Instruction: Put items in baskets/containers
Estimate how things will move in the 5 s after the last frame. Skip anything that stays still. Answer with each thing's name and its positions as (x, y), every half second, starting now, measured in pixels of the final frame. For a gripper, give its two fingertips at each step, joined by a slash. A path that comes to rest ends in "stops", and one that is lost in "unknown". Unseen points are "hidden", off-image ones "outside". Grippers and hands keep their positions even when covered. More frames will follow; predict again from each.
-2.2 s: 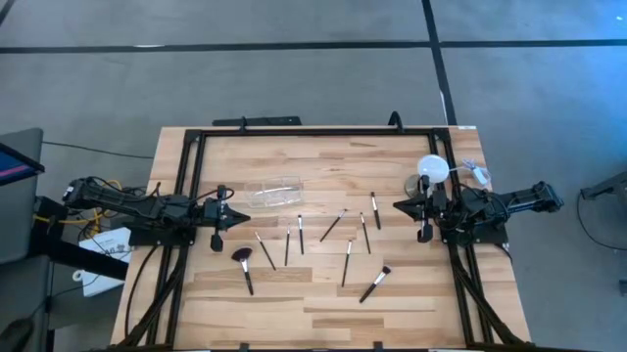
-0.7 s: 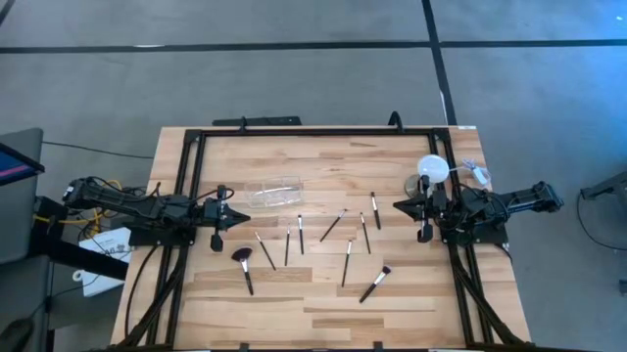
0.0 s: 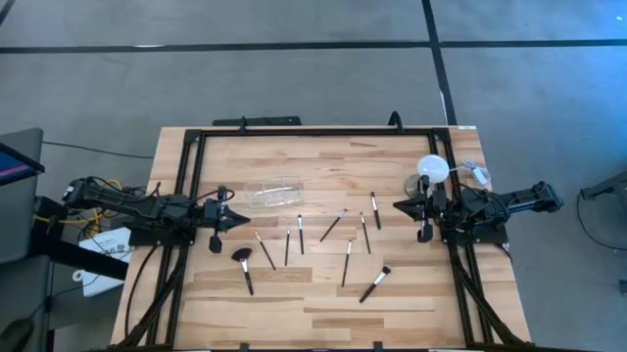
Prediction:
robot's left gripper: (250, 221)/(250, 221) (250, 221)/(250, 221) (241, 210)/(241, 211) (246, 180)/(246, 184) (266, 189)/(268, 196) (270, 222)/(271, 227) (266, 229)/(266, 233) (264, 228)/(264, 233) (264, 227)/(264, 232) (264, 224)/(265, 229) (264, 218)/(265, 223)
robot's right gripper: (393, 205)/(393, 205) (393, 205)/(393, 205) (393, 205)/(393, 205) (393, 205)/(393, 205) (393, 205)/(393, 205) (393, 205)/(393, 205) (393, 205)/(393, 205) (393, 205)/(393, 205) (393, 204)/(393, 204) (413, 187)/(413, 186) (416, 184)/(416, 182)

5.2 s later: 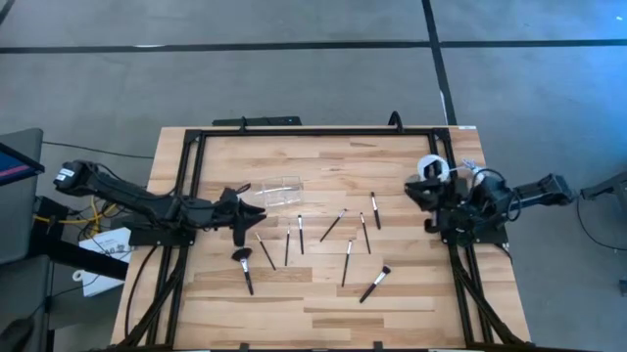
robot's right gripper: (403, 190)/(403, 185) (366, 198)/(367, 193) (362, 211)/(363, 204) (360, 229)/(361, 218) (360, 221)/(365, 215) (359, 218)/(359, 217) (344, 210)/(345, 210) (314, 175)/(314, 175) (275, 173)/(275, 173) (273, 177)/(273, 175) (271, 174)/(272, 168)

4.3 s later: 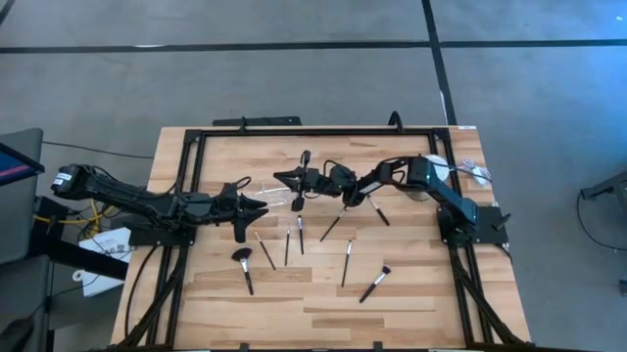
medium black makeup brush with silver ferrule: (377, 209) (377, 209) (377, 209) (377, 209) (377, 209) (377, 209) (377, 209) (377, 209) (369, 201) (333, 176) (309, 175)
robot's left gripper: (267, 204)/(268, 210) (267, 205)/(268, 210) (267, 205)/(268, 211) (267, 206)/(268, 211) (268, 211)/(269, 216) (278, 220)/(279, 225) (274, 221)/(276, 226) (274, 221)/(276, 226) (274, 221)/(276, 226) (274, 220)/(276, 226) (271, 228)/(272, 234)
robot's right gripper: (274, 175)/(274, 175) (272, 177)/(273, 173) (284, 178)/(285, 170) (355, 188)/(360, 180) (372, 200)/(379, 188) (372, 200)/(379, 189) (369, 200)/(376, 191) (368, 199)/(374, 192) (361, 193)/(362, 192) (305, 162)/(305, 162) (283, 170)/(283, 169)

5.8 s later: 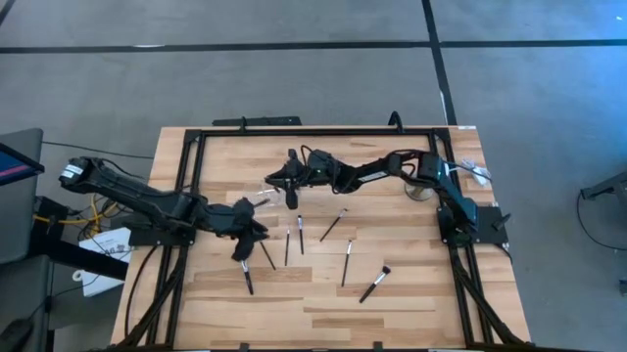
slim fine-tipped makeup brush: (287, 245) (287, 245) (287, 245) (287, 245) (303, 240) stops
robot's left gripper: (268, 232)/(269, 237) (266, 248)/(265, 254) (261, 240)/(259, 246) (260, 239)/(258, 245) (258, 243)/(257, 243) (262, 242)/(261, 243) (263, 241)/(263, 241) (266, 240)/(265, 245) (271, 241)/(270, 246) stops
robot's right gripper: (265, 182)/(265, 179) (262, 185)/(263, 178) (290, 184)/(289, 176) (300, 200)/(298, 191) (293, 212)/(291, 204) (281, 240)/(280, 233) (274, 247)/(274, 241) (275, 246)/(275, 240) stops

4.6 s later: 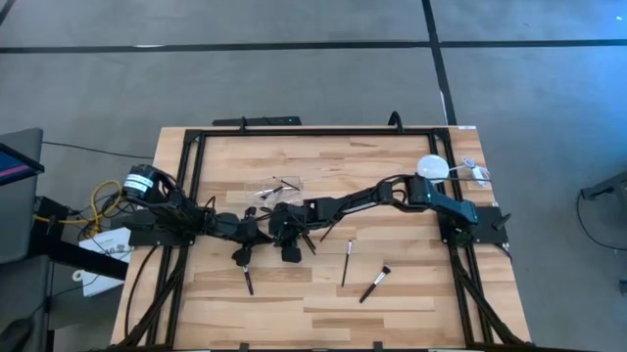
thin black makeup brush: (272, 242) (272, 242) (273, 242) (277, 234) (288, 214) (298, 194) (291, 197) (284, 199) (277, 202) (276, 198) (273, 189)
robot's left gripper: (268, 243)/(268, 244) (272, 243)/(272, 244) (274, 241)/(274, 242) (277, 239)/(277, 244) (267, 230)/(265, 236) (270, 213)/(270, 219) (271, 200)/(272, 208) (269, 195)/(270, 205) (269, 198)/(269, 199) (269, 195)/(269, 197) (264, 183)/(264, 184)
robot's right gripper: (276, 244)/(275, 238) (277, 243)/(276, 237) (276, 240)/(276, 239) (278, 239)/(278, 239) (283, 215)/(283, 215) (288, 196)/(288, 196) (273, 204)/(273, 204) (274, 205)/(274, 205) (274, 205)/(274, 204) (276, 198)/(275, 194) (291, 187)/(291, 180)

